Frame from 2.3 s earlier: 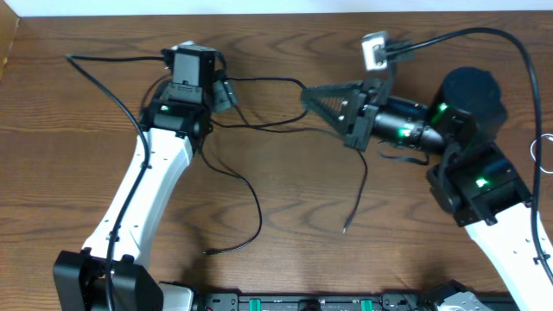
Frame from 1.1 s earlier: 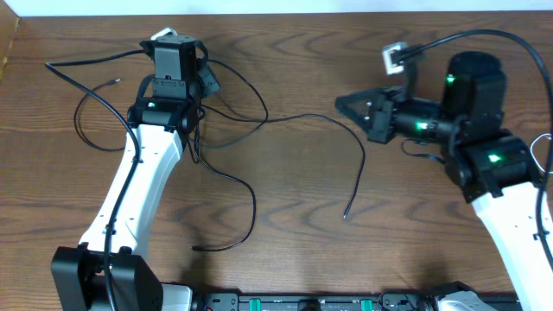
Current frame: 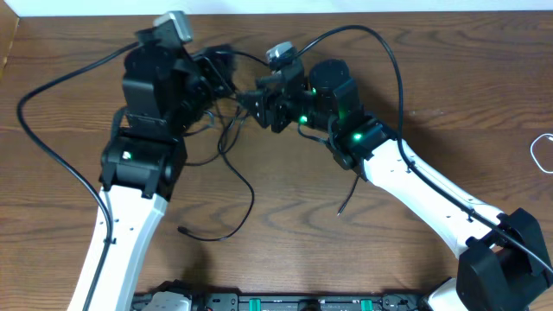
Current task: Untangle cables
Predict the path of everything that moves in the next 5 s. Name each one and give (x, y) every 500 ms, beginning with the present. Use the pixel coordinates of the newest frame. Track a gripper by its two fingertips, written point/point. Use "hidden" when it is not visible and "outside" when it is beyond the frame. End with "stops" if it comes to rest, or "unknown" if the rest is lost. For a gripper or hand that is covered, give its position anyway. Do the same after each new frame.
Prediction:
long black cable: (242, 104) (284, 89) (306, 65) (269, 79) (245, 90) (244, 97) (250, 97) (244, 101) (237, 105) stops
short black cable: (226, 168) (278, 152) (376, 134) (400, 143) (403, 136) (417, 142) (442, 150) (422, 156) (395, 161) (380, 164) (380, 164)
robot's left gripper: (227, 48)/(229, 47) (233, 62)/(235, 61) (177, 62)/(180, 61) (81, 91)/(83, 89) (41, 121)/(43, 119) (48, 120)/(50, 117) (58, 116)/(59, 114) (61, 115)/(63, 113) (68, 111)/(70, 109) (80, 104)/(82, 103) (90, 90)/(92, 88)
robot's right gripper: (238, 97)/(255, 85) (312, 59)/(332, 57) (395, 61)/(412, 64) (395, 68)/(409, 71) (378, 72)/(393, 74) (396, 78)/(428, 87) (405, 82)/(443, 94) (404, 71)/(435, 76) (387, 81)/(410, 79) (331, 117)/(362, 104) (298, 133)/(326, 118)

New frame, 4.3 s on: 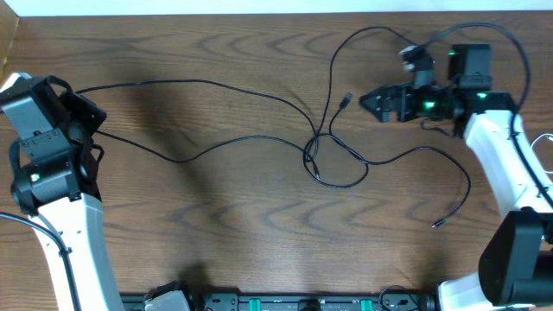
long black cable: (233, 108) (233, 106) (233, 104) (203, 95) (212, 97) (207, 99) (197, 102) (197, 105) (208, 96) stops
short black cable: (380, 164) (380, 164) (380, 164) (330, 162) (318, 164) (315, 164) (311, 166) (327, 168) (352, 159) (337, 157) (314, 167)
robot's left gripper: (70, 108)/(72, 106) (90, 101)/(92, 99) (72, 59)/(74, 57) (22, 27)/(24, 24) (28, 42)/(29, 39) (17, 51)/(19, 48) outside outside outside (73, 80)/(75, 78) (55, 98)/(57, 96)
robot's right gripper: (361, 100)/(390, 94) (309, 128)/(338, 112) (298, 130)/(327, 117) (311, 130)/(346, 122) (288, 151)/(317, 137) (282, 152)/(283, 152) (285, 151)/(285, 151) (314, 150)/(314, 150) (341, 113)/(341, 113) (311, 111)/(311, 111) (319, 106)/(319, 106)

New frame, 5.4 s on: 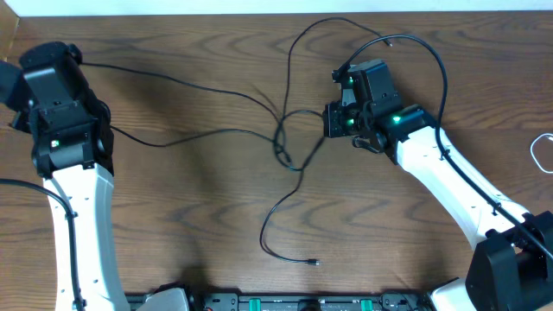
long black cable: (207, 97) (229, 97) (238, 97) (242, 97) (245, 97) (246, 97) (242, 96) (239, 88) (229, 78) (203, 93) (169, 130)
short black cable: (296, 173) (283, 173) (283, 173) (283, 173) (283, 173) (283, 173) (283, 172) (285, 166) (287, 157) (279, 159) (260, 167)
robot's left gripper: (9, 91)/(10, 88) (61, 59)/(63, 57) (94, 63)/(96, 62) (98, 65)/(101, 63) (127, 65)/(130, 64) (132, 65)/(135, 64) (133, 66)/(135, 64) (133, 66)/(135, 65) (85, 75)/(87, 73) outside outside
robot's right gripper: (324, 115)/(324, 115) (294, 111)/(303, 109) (240, 143)/(260, 138) (247, 149)/(267, 146) (247, 134)/(270, 132) (247, 136)/(267, 137) (248, 133)/(257, 134) (261, 120)/(261, 120) (303, 86)/(303, 86) (343, 98)/(343, 98) (332, 101)/(364, 105)

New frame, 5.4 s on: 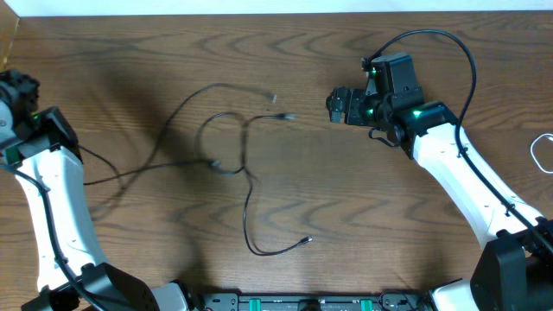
long black cable: (143, 160) (143, 152) (143, 147) (143, 147) (142, 146) (140, 143) (136, 143) (142, 141) (149, 139) (154, 138) (154, 138)
short black cable: (245, 173) (237, 175) (232, 177) (232, 177) (252, 174) (313, 143) (353, 137) (458, 150) (539, 186) (542, 181) (534, 179)
robot's left gripper: outside outside outside outside outside outside (17, 67)/(18, 64) (96, 54)/(97, 52) (116, 50)/(118, 49) (132, 48)/(133, 46) (133, 48)/(134, 46)
robot's right gripper: (329, 101)/(367, 105) (276, 138)/(311, 131) (225, 182)/(255, 166) (223, 194)/(243, 183) (248, 183)/(248, 183) (328, 142)/(328, 142) (360, 140)/(360, 140) (541, 110)/(541, 110) outside outside (534, 89)/outside

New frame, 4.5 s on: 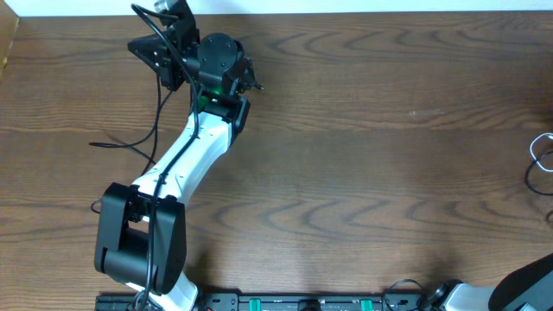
long black cable: (154, 138) (154, 138) (160, 134) (162, 131) (165, 128) (175, 129) (204, 125) (208, 122) (213, 121) (219, 121) (235, 115)
robot's left gripper: (132, 48)/(133, 46) (133, 48)/(134, 46) (153, 45)/(154, 44) (151, 42)/(153, 40) (166, 14)/(168, 14) (211, 68)/(213, 67) (207, 30)/(209, 29) (186, 18)/(188, 17) (208, 22)/(210, 21) (232, 22)/(233, 21) (164, 39)/(194, 12)
robot's right gripper: outside (534, 89)/outside (376, 86)/(416, 93) (311, 112)/(351, 106) (311, 111)/(351, 106) (312, 113)/(352, 108) (277, 115)/(314, 99) (235, 113)/(260, 83) (215, 126)/(234, 89) (220, 105)/(220, 104) (238, 91)/(238, 91)

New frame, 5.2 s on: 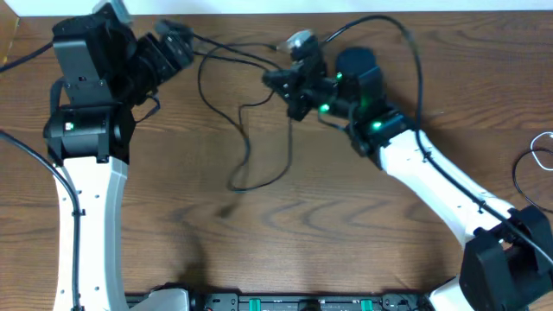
long black cable: (245, 111) (256, 114) (296, 112) (376, 100) (475, 99) (524, 139) (534, 148) (529, 151) stops
robot's left gripper: (151, 52)/(186, 29) (204, 75)/(236, 83) (199, 84)/(233, 97) (164, 77)/(207, 81) (166, 80)/(207, 81) (167, 81)/(208, 81) (167, 83)/(208, 83) (168, 86)/(208, 86) stops
robot's right gripper: (266, 78)/(266, 78) (276, 71)/(276, 71) (273, 68)/(273, 68) (397, 27)/(397, 27) outside outside outside outside (510, 86)/outside (428, 78)/(478, 75) (400, 98)/(448, 91)

